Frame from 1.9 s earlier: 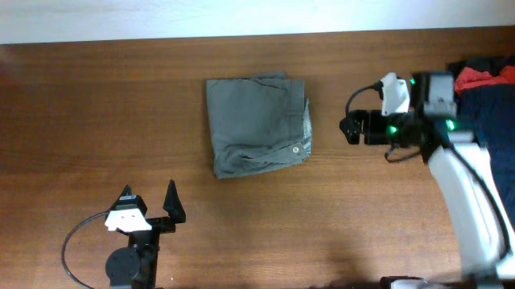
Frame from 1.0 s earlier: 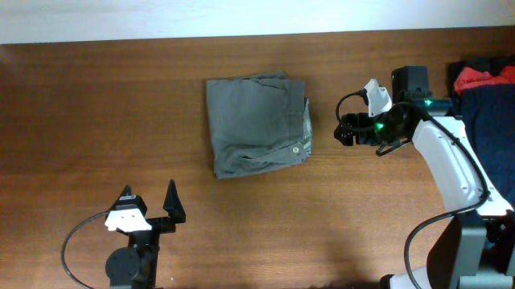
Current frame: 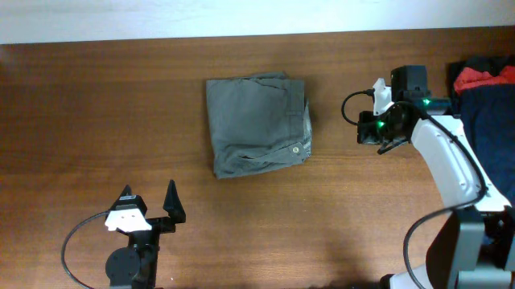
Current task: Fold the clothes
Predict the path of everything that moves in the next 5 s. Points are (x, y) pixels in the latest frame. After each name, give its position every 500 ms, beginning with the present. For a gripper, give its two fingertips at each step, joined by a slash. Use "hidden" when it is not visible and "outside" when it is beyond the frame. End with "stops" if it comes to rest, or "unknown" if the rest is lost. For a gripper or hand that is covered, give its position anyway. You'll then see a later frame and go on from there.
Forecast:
folded grey shorts: (258, 124) (258, 124) (253, 123) (231, 119) (212, 116) (212, 116) (209, 116) (190, 117) (171, 120) (159, 122) (159, 122)
robot's right gripper: (361, 134)/(361, 134) (327, 139)/(327, 139) (305, 138)/(305, 138) (255, 136)/(255, 136) (267, 106)/(267, 106) (291, 91)/(291, 91) (271, 106)/(271, 106) (233, 111)/(233, 111) (206, 122)/(206, 122) (270, 72)/(271, 72) (323, 70)/(325, 71)

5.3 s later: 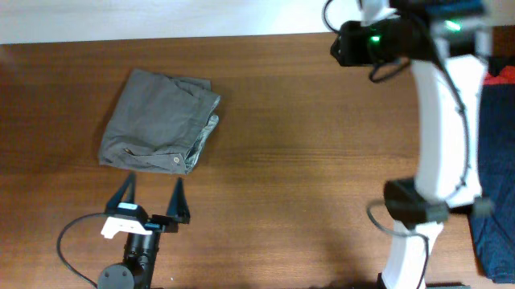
folded grey shorts: (159, 122) (159, 122) (159, 122) (159, 119) (157, 108) (146, 83) (129, 85) (129, 85) (129, 84) (130, 83) (132, 80)
robot's left gripper: (135, 172)/(179, 177) (137, 127)/(184, 140) (162, 113)/(166, 113) (166, 136)/(166, 136) (160, 115)/(160, 115) (147, 94)/(149, 93) (123, 94)/(155, 88) (142, 72)/(142, 71) (152, 96)/(152, 96) (159, 84)/(159, 84) (154, 82)/(177, 75)
robot's right gripper: (332, 51)/(352, 51) (354, 91)/(388, 89) (351, 102)/(385, 100) (352, 102)/(385, 99) (353, 102)/(384, 99) (353, 102)/(384, 99) (377, 91)/(420, 93) (412, 92)/(456, 100) (410, 92)/(453, 100) stops

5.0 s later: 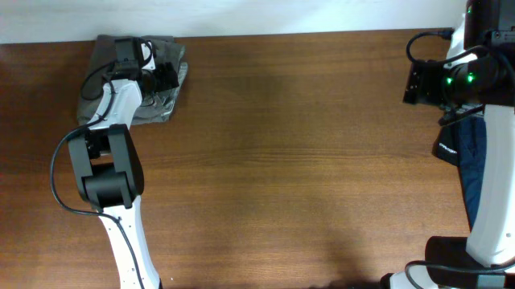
robot's left gripper: (154, 82)/(177, 75) (139, 58)/(172, 49) (165, 82)/(194, 72) (162, 91)/(192, 81) (159, 94)/(191, 84) (159, 94)/(191, 84) (157, 95)/(189, 84) stops
robot's right gripper: (407, 90)/(451, 98) (418, 47)/(472, 56) (448, 73)/(492, 83) (456, 97)/(494, 107) (456, 102)/(493, 109) (467, 112)/(491, 118) (476, 115)/(476, 115) (470, 111)/(471, 111) (453, 102)/(467, 106) (434, 106)/(454, 110) (440, 99)/(465, 103)

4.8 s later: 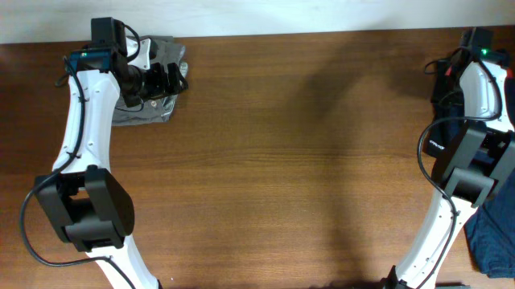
navy blue shorts: (484, 174) (484, 174) (484, 174) (484, 174) (473, 163) (459, 148) (445, 134) (382, 132) (314, 144) (269, 167) (254, 176)
robot's left gripper: (154, 95)/(187, 85) (154, 95)/(187, 85) (154, 95)/(187, 85) (152, 95)/(185, 86) (152, 95)/(185, 86) (152, 95)/(185, 86) (152, 95)/(185, 86) (147, 96)/(181, 87) (113, 98)/(149, 85) (108, 101)/(144, 87) (108, 114)/(144, 100)
robot's right gripper: (440, 101)/(463, 104) (442, 99)/(467, 102) (439, 107)/(462, 108) (452, 107)/(452, 107) (453, 102)/(453, 102) (453, 76)/(453, 76) (404, 51)/(405, 51) (286, 74)/(286, 74) (226, 118)/(226, 118) (174, 174)/(184, 168) (238, 139)/(272, 128)

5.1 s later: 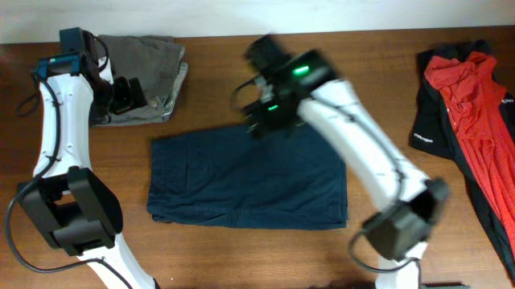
navy blue shorts: (251, 177) (251, 177) (251, 177) (251, 177) (251, 177) (249, 177) (242, 176) (235, 175) (224, 170) (214, 165) (222, 165)
robot's left gripper: (108, 120)/(145, 106) (112, 156)/(149, 142) (125, 172)/(160, 160) (131, 171)/(163, 161) (142, 176)/(170, 167) (150, 180)/(175, 172) (172, 180)/(172, 180) (141, 168)/(141, 168) (111, 149)/(111, 149) (147, 130)/(147, 130) (191, 132)/(191, 132)
robot's right gripper: (263, 127)/(303, 117) (338, 123)/(383, 123) (326, 142)/(365, 144) (324, 142)/(362, 143) (323, 141)/(360, 141) (321, 140)/(358, 140) (321, 139)/(357, 139) (320, 139)/(357, 139) (319, 137)/(355, 137) (307, 146)/(339, 148) (307, 141)/(339, 142)

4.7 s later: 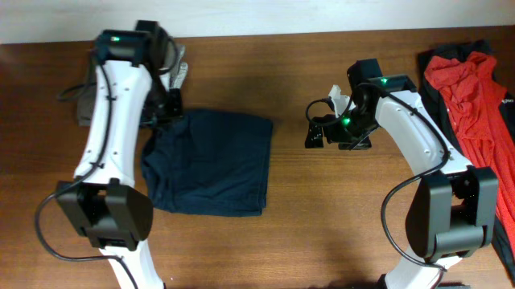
navy blue shorts: (209, 163) (231, 166) (227, 164) (217, 161) (211, 158) (200, 155) (195, 154) (203, 156) (213, 158) (224, 161) (237, 162)
robot's left gripper: (169, 129)/(169, 129) (202, 133)/(202, 133) (181, 127)/(181, 127) (154, 126)/(154, 126) (146, 126)/(146, 126) (135, 127)/(135, 127) (126, 128)/(127, 128) (148, 126)/(148, 126) (187, 128)/(187, 128) (215, 132)/(215, 132) (228, 132)/(228, 132)
robot's right gripper: (307, 145)/(339, 147) (313, 136)/(345, 139) (324, 144)/(333, 146) (291, 158)/(295, 158) (287, 163)/(291, 164) (279, 166)/(282, 167) (276, 162)/(279, 162) (266, 165)/(270, 165) (265, 163)/(269, 163) (265, 162)/(268, 162) (289, 153)/(295, 154)

